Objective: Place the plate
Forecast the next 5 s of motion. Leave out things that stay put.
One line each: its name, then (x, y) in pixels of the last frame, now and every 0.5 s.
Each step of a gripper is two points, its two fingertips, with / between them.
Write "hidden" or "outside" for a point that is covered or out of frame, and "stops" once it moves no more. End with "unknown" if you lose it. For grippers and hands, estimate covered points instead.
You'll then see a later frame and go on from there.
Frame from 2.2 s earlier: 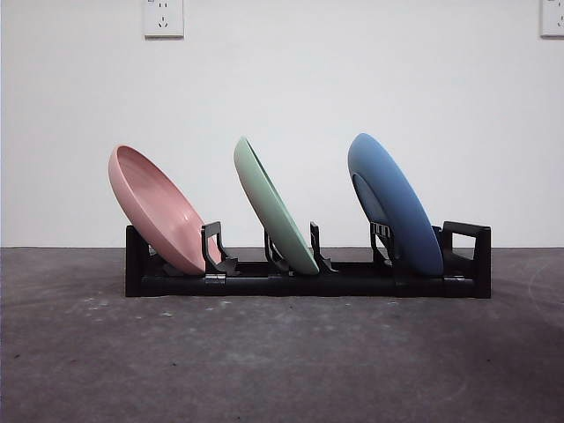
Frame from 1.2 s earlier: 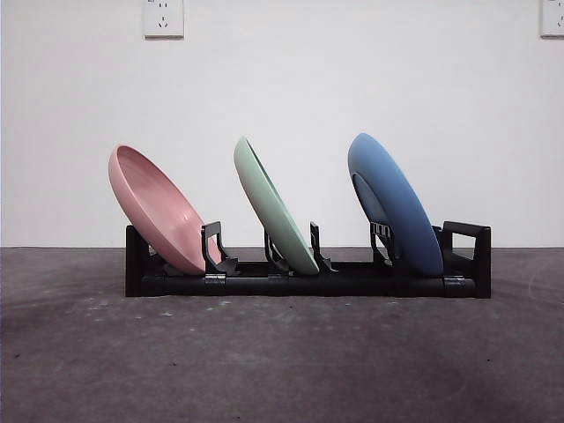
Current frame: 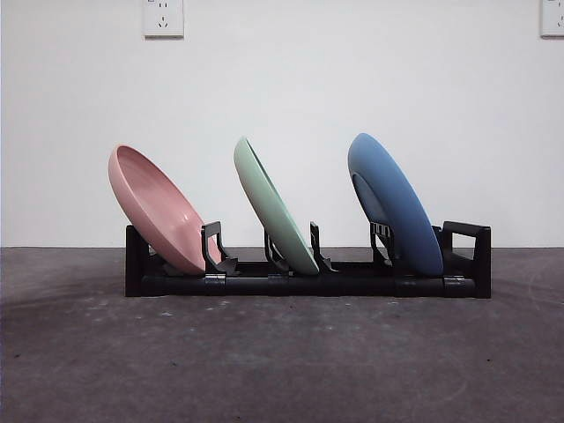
blue plate: (396, 204) (396, 204) (396, 204) (396, 204) (392, 178) (386, 137) (382, 40) (396, 11) (375, 70) (308, 205) (282, 306)
right gripper: outside (485, 28)/(539, 71) (384, 66)/(428, 96) (345, 115)/(374, 128) (347, 108)/(362, 111) (351, 72)/(357, 71) outside outside outside (255, 174)/(265, 166) (228, 313)/(239, 301)

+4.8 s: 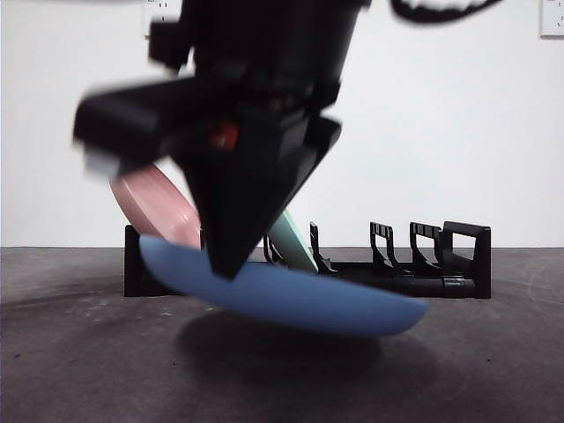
blue plate: (282, 287) (282, 337) stops
pink plate: (164, 210) (164, 210) (164, 210) (164, 210) (164, 210) (164, 210) (164, 210) (164, 210) (161, 208) (156, 190) (149, 122)
left gripper: outside outside outside outside (26, 61)/(100, 34) (95, 90)/(143, 86) (108, 130)/(153, 133) (112, 154)/(155, 158) (120, 157)/(127, 159) (113, 140)/(119, 142) (101, 75)/(106, 78)
right gripper: (226, 278)/(234, 269) (231, 364)/(248, 348) (217, 68)/(265, 62) (495, 81)/(526, 69) (531, 85)/(562, 75) stops

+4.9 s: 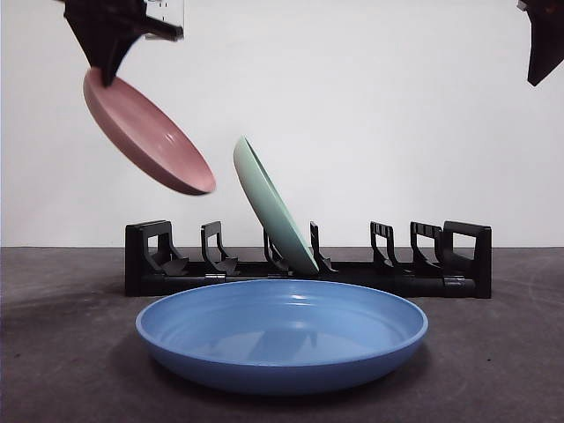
blue plate: (282, 337) (282, 337) (282, 337) (282, 337) (282, 337) (282, 337) (282, 337) (279, 332) (278, 333) (293, 342) (299, 345)
pink plate: (148, 132) (152, 84) (160, 38) (154, 17) (145, 37) (157, 180) (190, 260) (228, 297) (265, 312) (290, 303) (297, 313)
left gripper: (101, 84)/(107, 86) (99, 42)/(104, 44) (98, 15)/(103, 18) outside outside (16, 197)/(34, 193) (45, 243)/(67, 238) (86, 291)/(109, 287) (127, 303)/(147, 300) (152, 261)/(184, 247) (105, 137)/(139, 118)
right gripper: (534, 86)/(562, 77) (535, 88)/(562, 78) (535, 89)/(562, 79) (535, 89)/(562, 79) (536, 89)/(562, 79) (536, 90)/(562, 80) (536, 90)/(562, 80) (536, 90)/(562, 81) (537, 91)/(562, 81) (526, 90)/(559, 83) (487, 78)/(522, 81)

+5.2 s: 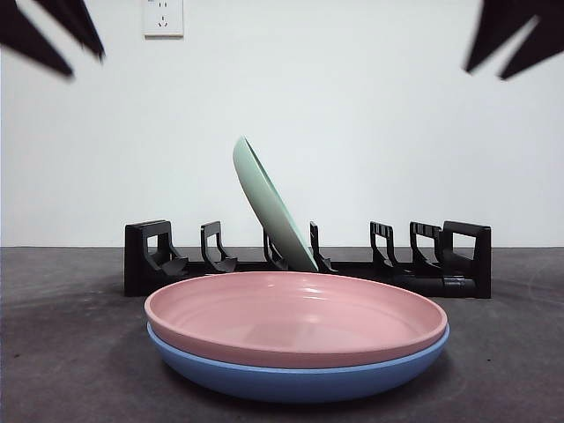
green plate: (276, 206) (276, 206) (276, 206) (274, 197) (275, 134) (302, 55) (264, 133) (281, 243) (282, 295) (293, 308) (294, 308)
right gripper: (468, 71)/(502, 78) (337, 65)/(370, 90) (227, 113)/(257, 135) (226, 131)/(244, 134) (237, 79)/(244, 79) outside (189, 100)/(203, 93) (203, 232)/(215, 223) (199, 308)/(213, 295) (190, 337)/(221, 307) (150, 133)/(214, 124)

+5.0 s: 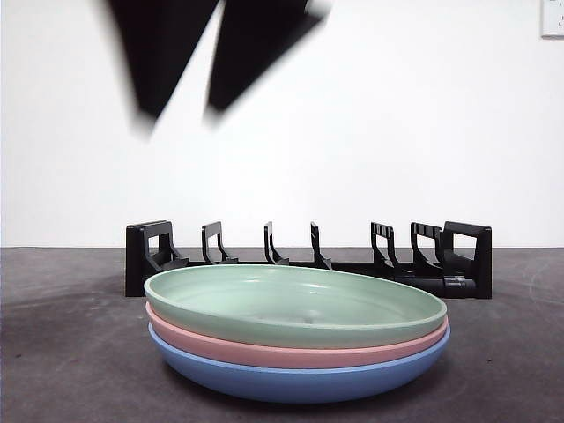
left gripper: outside outside (70, 16)/(116, 1) (95, 3)/(103, 3) (95, 2)/(103, 2) outside outside outside outside outside outside
right gripper: (148, 123)/(214, 115) (401, 51)/(439, 46) (494, 46)/(530, 37) (498, 40)/(503, 42) (494, 34)/(500, 36) (494, 34)/(499, 36) (493, 34)/(499, 36) (505, 31)/(510, 33) (543, 23)/(549, 24) outside outside

